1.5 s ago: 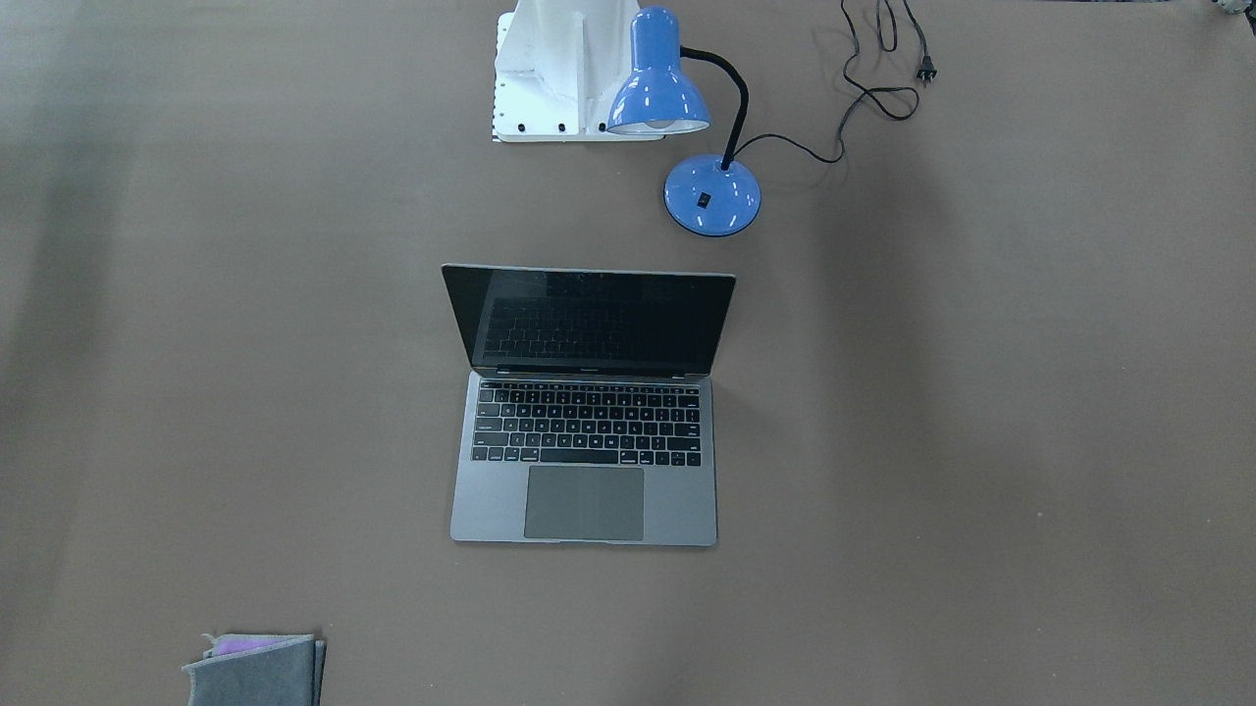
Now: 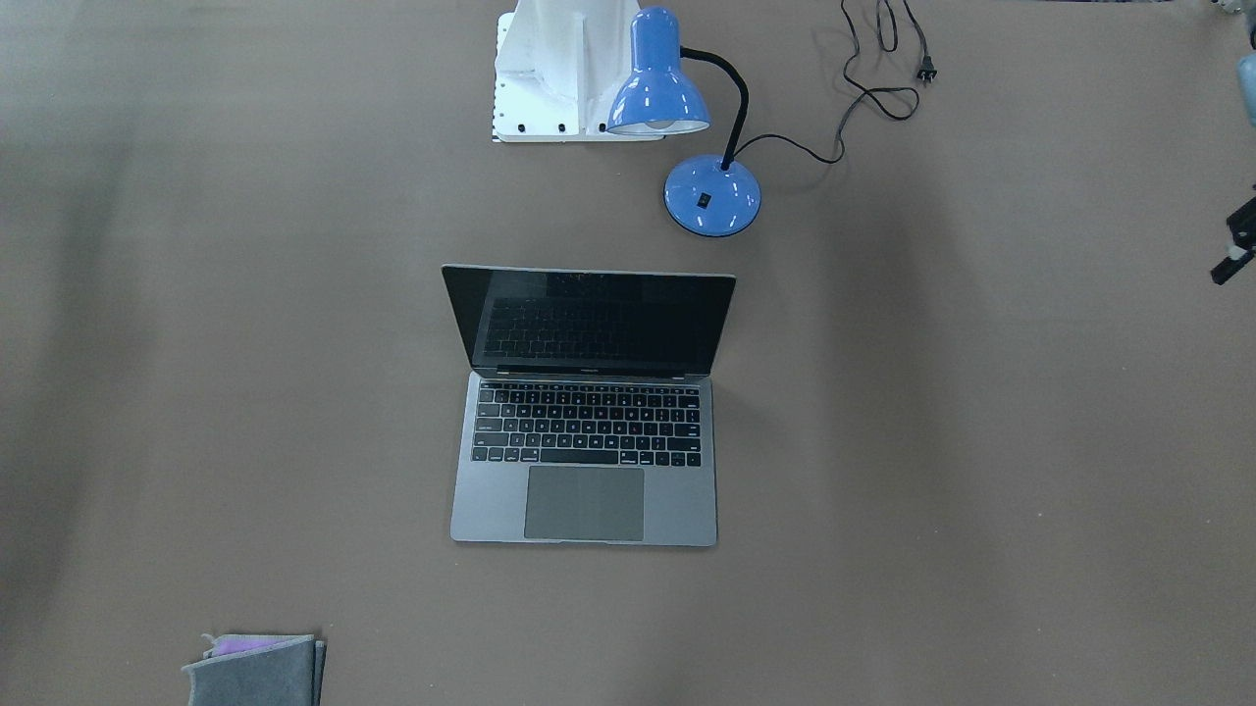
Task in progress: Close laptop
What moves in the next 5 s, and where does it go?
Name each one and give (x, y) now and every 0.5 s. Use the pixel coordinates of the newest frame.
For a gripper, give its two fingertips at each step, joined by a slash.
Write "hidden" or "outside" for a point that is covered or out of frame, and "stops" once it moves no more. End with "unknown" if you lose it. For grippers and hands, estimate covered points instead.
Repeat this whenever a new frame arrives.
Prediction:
gray laptop: (587, 406) (587, 406) (587, 406) (587, 406) (587, 406) (587, 406) (587, 406) (587, 409) (587, 414) (587, 427) (587, 442)
robot's left gripper: outside/(1203, 281) (1066, 306)/(1010, 262) (894, 278)/(870, 256) (758, 244)/(758, 244) (688, 238)/(688, 238) (685, 241)/(685, 241) (682, 244)/(682, 244) (689, 262)/(689, 262) (692, 292)/(692, 292) (694, 311)/(694, 311) (696, 344)/(696, 344)
robot's right gripper: outside (108, 215)/(54, 236) (244, 219)/(241, 220) (370, 203)/(370, 203) (455, 197)/(455, 197) (480, 222)/(480, 222) (485, 251)/(485, 251) (483, 264)/(483, 264) (469, 284)/(469, 284) (467, 318)/(467, 318) (461, 351)/(461, 351)

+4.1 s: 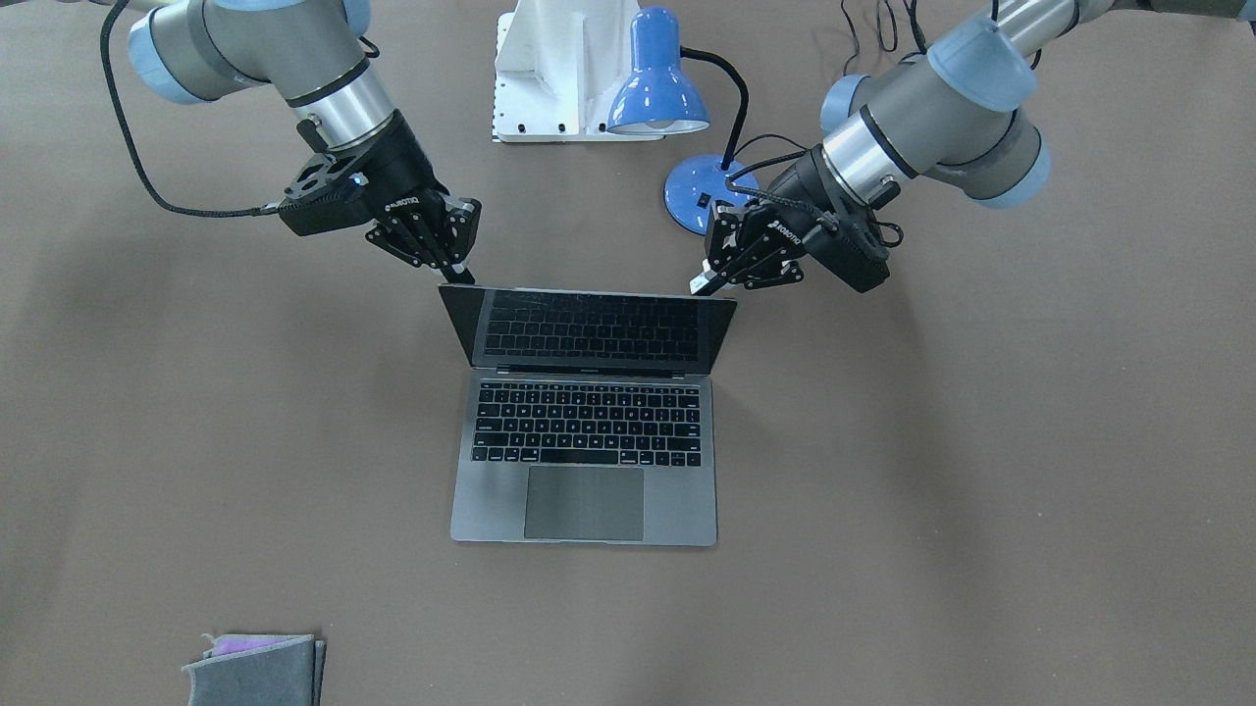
gray laptop: (587, 416) (587, 431) (587, 446) (586, 453) stops
robot's left gripper: (692, 299)/(692, 299) (695, 316)/(695, 316) (699, 356)/(699, 356) (708, 413)/(708, 413) (705, 469)/(705, 469) (712, 499)/(712, 499) (705, 500)/(705, 500) (687, 481)/(687, 481) (738, 419)/(735, 418) (953, 377)/(872, 353) (1148, 358)/(1052, 329)
robot's right gripper: (468, 293)/(468, 293) (465, 325)/(465, 325) (458, 363)/(458, 363) (448, 395)/(448, 395) (447, 424)/(447, 424) (444, 448)/(444, 448) (441, 455)/(441, 455) (437, 458)/(437, 458) (364, 451)/(361, 450) (242, 428)/(181, 425) (62, 352)/outside

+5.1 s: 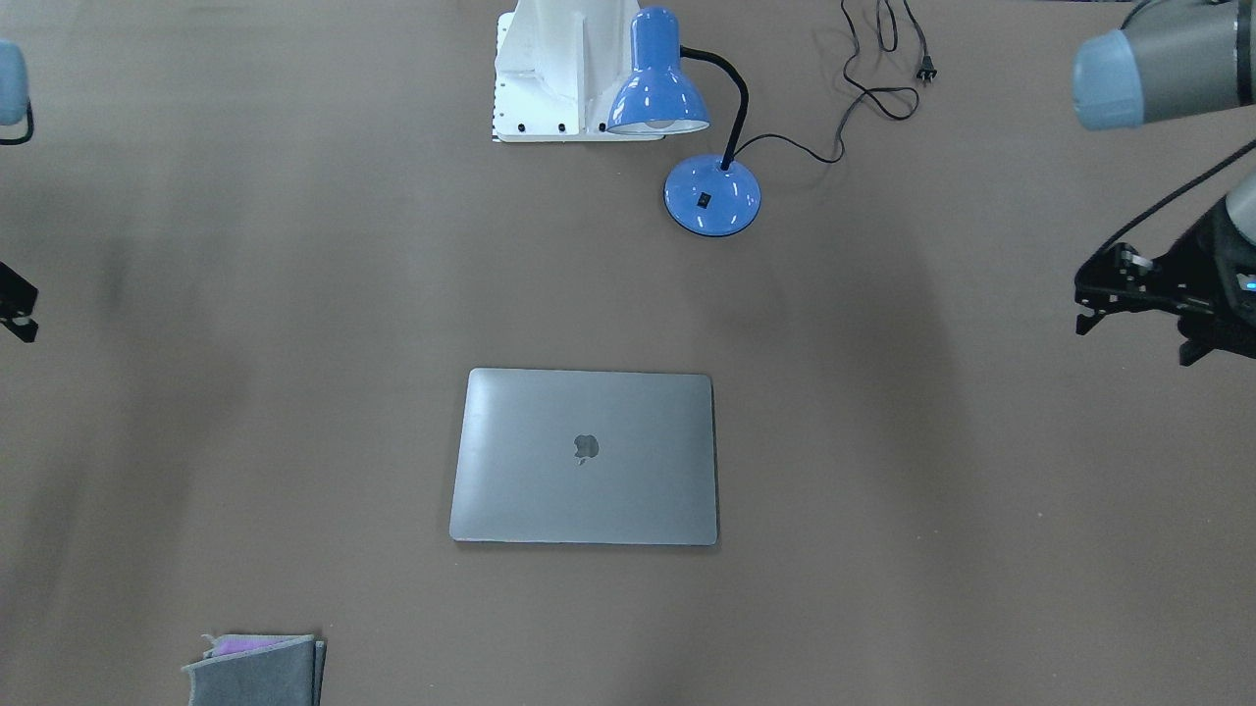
robot's left gripper: (1176, 356)/(1081, 329) outside/(1254, 310) outside outside outside/(1253, 232) stops
robot's right gripper: (28, 338)/outside outside outside outside stops

